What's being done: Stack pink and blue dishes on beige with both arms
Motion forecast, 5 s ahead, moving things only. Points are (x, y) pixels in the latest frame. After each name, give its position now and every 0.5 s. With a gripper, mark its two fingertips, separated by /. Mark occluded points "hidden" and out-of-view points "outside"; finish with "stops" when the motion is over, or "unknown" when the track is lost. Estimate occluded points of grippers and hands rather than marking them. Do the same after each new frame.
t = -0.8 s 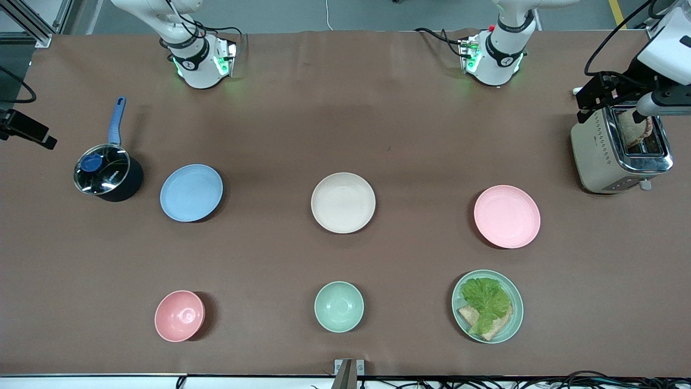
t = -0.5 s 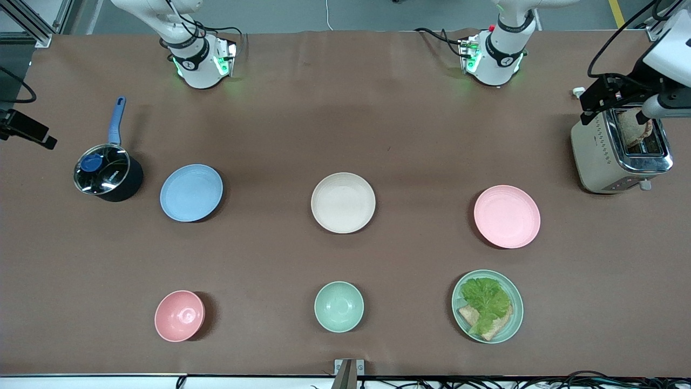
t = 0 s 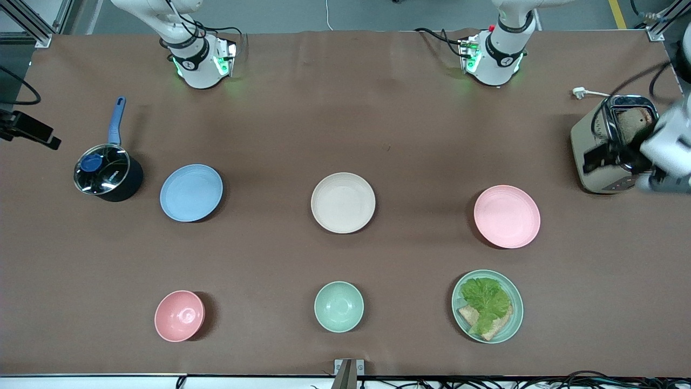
pink plate: (506, 216) (506, 216) (506, 217) (505, 218) (490, 214) (432, 201) (369, 198) (350, 205) stops
blue plate: (191, 192) (191, 192) (191, 192) (191, 192) (191, 192) (185, 194) (180, 197) (209, 201) (276, 202) (327, 192) (341, 191)
robot's left gripper: (586, 169)/(630, 171) (557, 211)/(591, 215) (539, 222)/(558, 226) (533, 224)/(543, 226) (531, 226)/(532, 226) (462, 201)/(463, 201) (395, 193)/(396, 193) (380, 201)/(381, 201) (393, 217)/(416, 212) (517, 227)/(561, 223) (580, 175)/(630, 175)
robot's right gripper: (16, 137)/(57, 145) (76, 191)/(111, 190) (130, 213)/(157, 207) (150, 215)/(173, 208) (160, 210)/(173, 205) (165, 204)/(167, 203) (138, 201)/(140, 200) (174, 200)/(175, 200) (244, 198)/(245, 198) (298, 183)/(300, 184) (312, 185)/(313, 185)

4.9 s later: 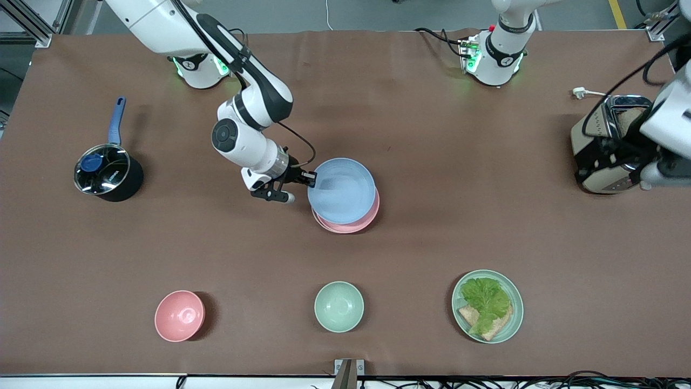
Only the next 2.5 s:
robot's left gripper: (578, 182)/(628, 182) (588, 135)/(638, 135) (584, 120)/(631, 121) (589, 117)/(638, 117) stops
robot's right gripper: (312, 184)/(313, 184) (313, 186)/(316, 187) (294, 188)/(315, 191) (196, 167)/(228, 173) (62, 151)/(98, 162) (5, 137)/(46, 146)

